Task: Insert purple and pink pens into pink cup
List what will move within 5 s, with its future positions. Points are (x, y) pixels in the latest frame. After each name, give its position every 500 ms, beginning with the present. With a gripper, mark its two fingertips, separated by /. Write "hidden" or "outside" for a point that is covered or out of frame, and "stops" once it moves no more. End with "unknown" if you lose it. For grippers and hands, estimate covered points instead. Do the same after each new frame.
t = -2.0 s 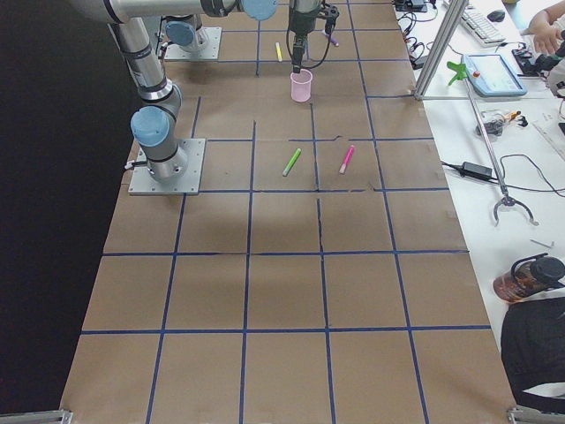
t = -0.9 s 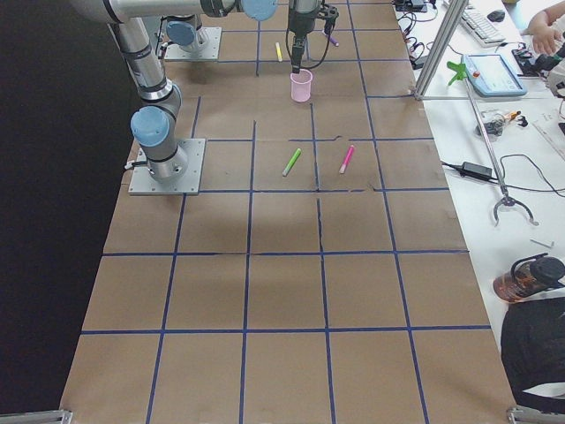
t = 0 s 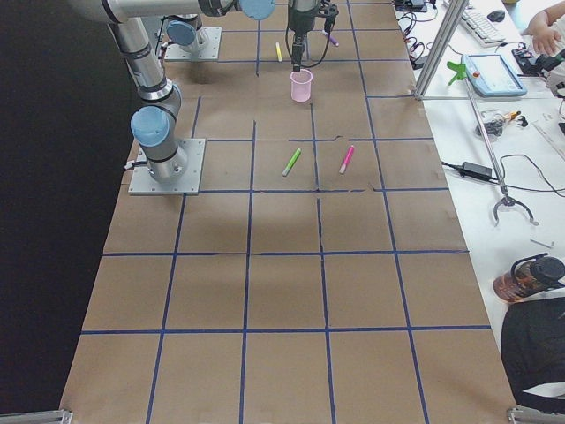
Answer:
purple pen: (330, 38) (330, 38) hidden hidden hidden hidden (333, 35) (325, 32) (313, 30) (314, 39) hidden
robot's left gripper: (327, 6)/(317, 14) (340, 16)/(326, 24) (344, 30)/(331, 37) (342, 36)/(329, 43) (341, 40)/(329, 46) (337, 42)/(334, 44) (339, 39)/(336, 40) (333, 33)/(330, 34) (321, 30)/(317, 31) (322, 36)/(319, 38) (319, 49)/(316, 51)
robot's right gripper: (301, 53)/(297, 71) (302, 55)/(300, 73) (319, 65)/(329, 82) (328, 90)/(350, 102) (328, 112)/(353, 122) (334, 133)/(357, 142) (340, 147)/(363, 154) (341, 149)/(363, 154) (339, 152)/(361, 157) (342, 155)/(358, 159) (347, 158)/(353, 159)

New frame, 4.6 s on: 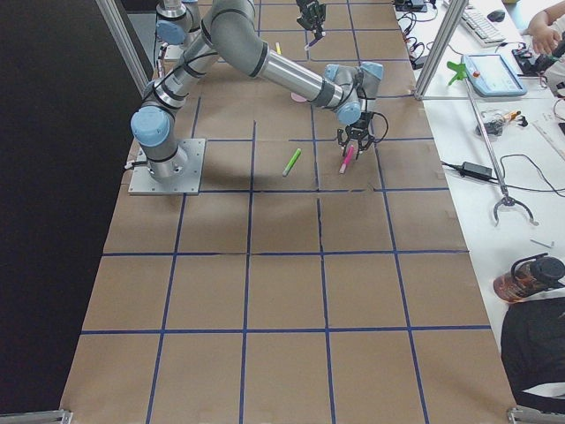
pink pen: (347, 159) (348, 159) (349, 160) (350, 159) (350, 158) (354, 143) (357, 127) (347, 106) (331, 82) (316, 58) (306, 45)
purple pen: (314, 41) hidden hidden hidden hidden hidden (302, 87) stops
robot's left gripper: (322, 38)/(319, 40) (319, 51)/(316, 52) (317, 64)/(314, 65) (319, 77)/(316, 78) (319, 78)/(312, 82) (320, 64)/(307, 70) (314, 32)/(303, 38) outside/(307, 8) outside outside outside
robot's right gripper: (343, 156)/(357, 159) (348, 158)/(353, 159) (347, 159)/(353, 160) (348, 159)/(352, 160) (348, 159)/(352, 160) (353, 155)/(357, 156) (358, 133)/(363, 134) (344, 93)/(349, 94) (327, 69)/(332, 69) (313, 54)/(318, 55) (304, 41)/(308, 42)

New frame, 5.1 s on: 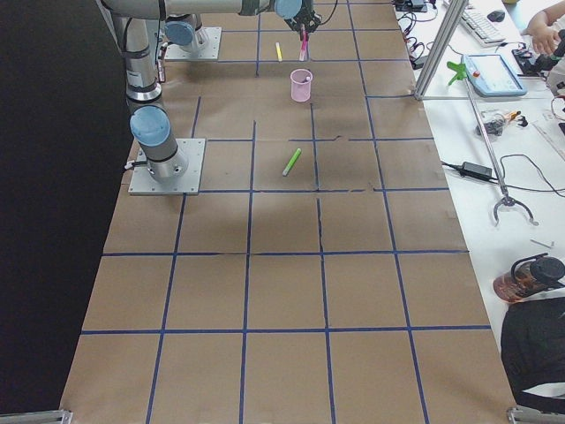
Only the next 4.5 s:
pink pen: (304, 42) (302, 58) (300, 73) (300, 81) stops
robot's right gripper: (303, 41)/(307, 41) (301, 50)/(305, 50) (295, 58)/(299, 58) (290, 58)/(301, 60) (304, 46)/(323, 54) (318, 51)/(329, 68) (315, 61)/(319, 80) (309, 55)/(308, 73) stops

